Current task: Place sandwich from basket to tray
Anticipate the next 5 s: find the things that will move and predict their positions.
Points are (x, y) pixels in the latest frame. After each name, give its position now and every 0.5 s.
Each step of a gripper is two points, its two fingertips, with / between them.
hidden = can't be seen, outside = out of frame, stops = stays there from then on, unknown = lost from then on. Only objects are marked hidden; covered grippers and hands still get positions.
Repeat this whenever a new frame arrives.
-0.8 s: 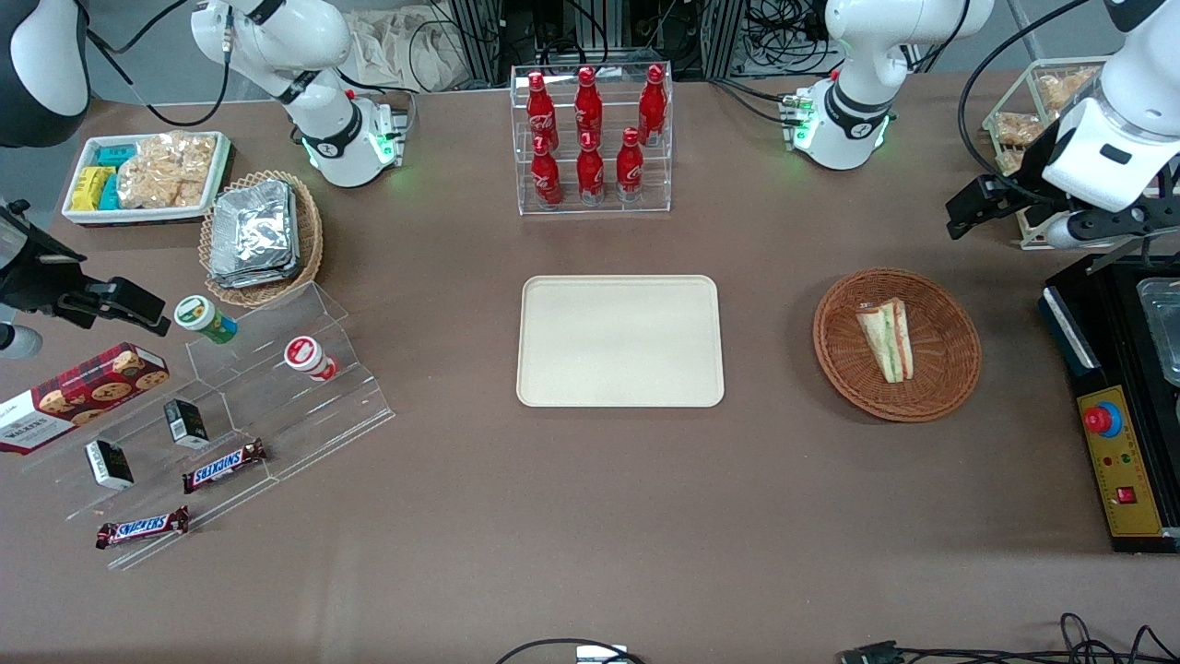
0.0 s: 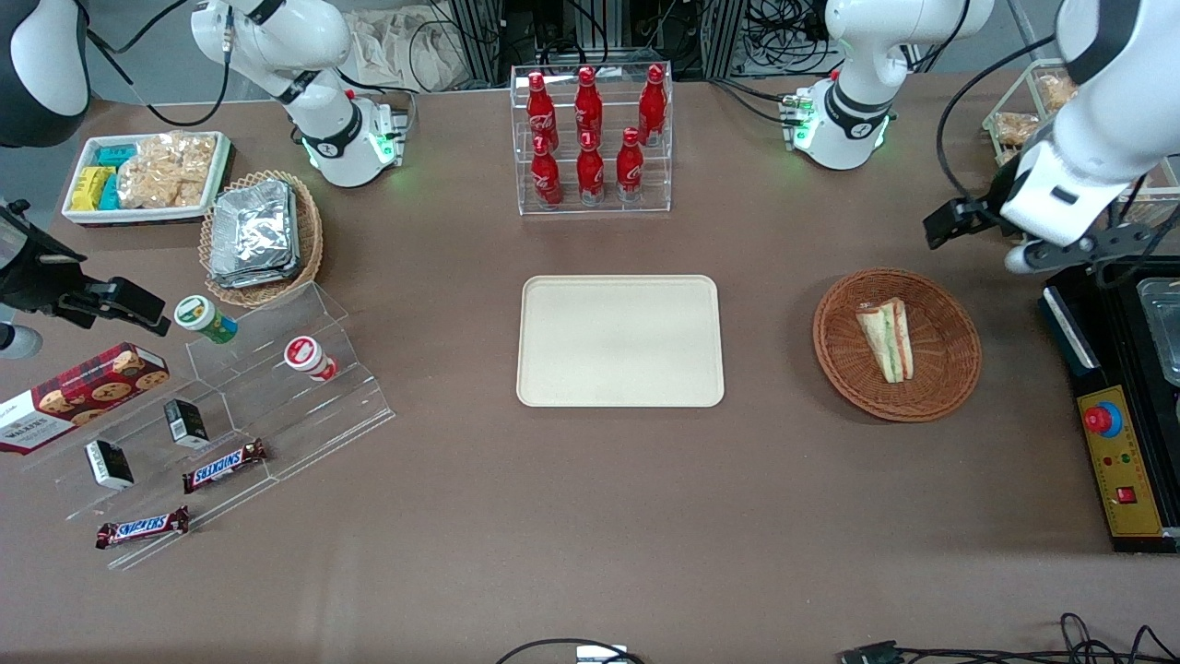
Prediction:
wrapped triangular sandwich: (887, 339) (887, 339) (887, 339) (888, 338) (906, 323) (945, 282) (1003, 214) (947, 227) (818, 274) (713, 314) (694, 329)
gripper: (933, 243)/(1001, 230) (889, 304)/(943, 291) (869, 338)/(916, 327) (871, 341)/(907, 332) (883, 338)/(898, 334) (941, 275)/(952, 272) (1006, 204)/(1020, 200) (939, 209)/(954, 206) (760, 247)/(773, 242) (696, 295)/(707, 292) (687, 314)/(697, 314)

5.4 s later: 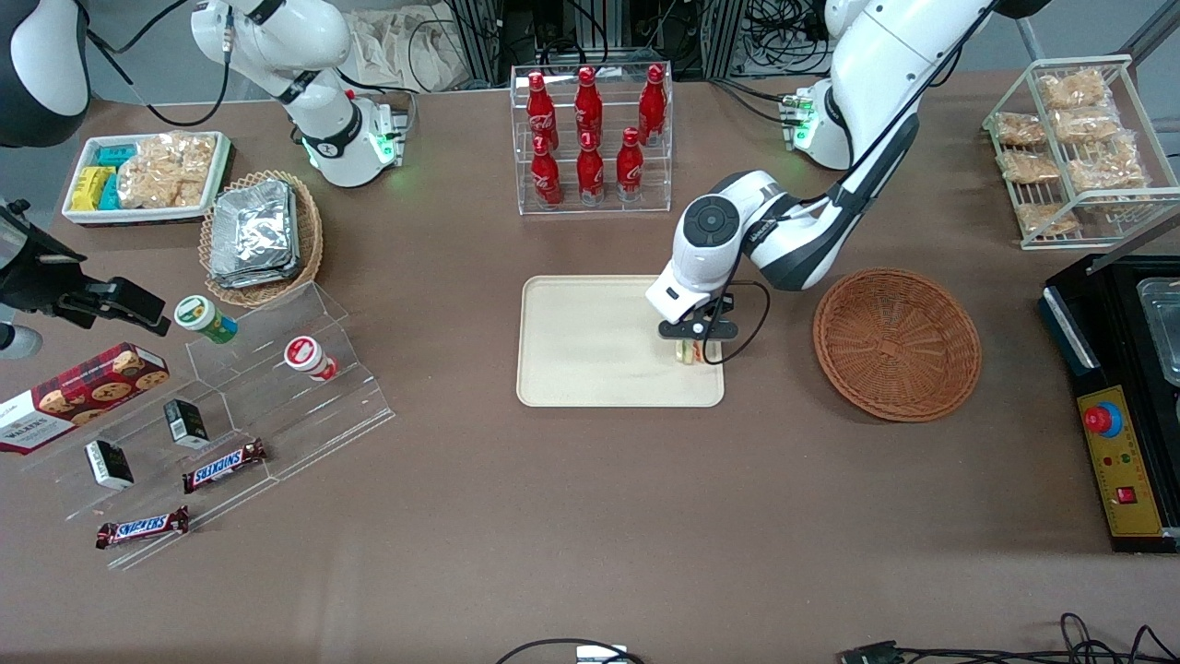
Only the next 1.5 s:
gripper: (685, 319)/(695, 319) (678, 322)/(703, 323) (667, 324)/(716, 324) (699, 303)/(757, 299)

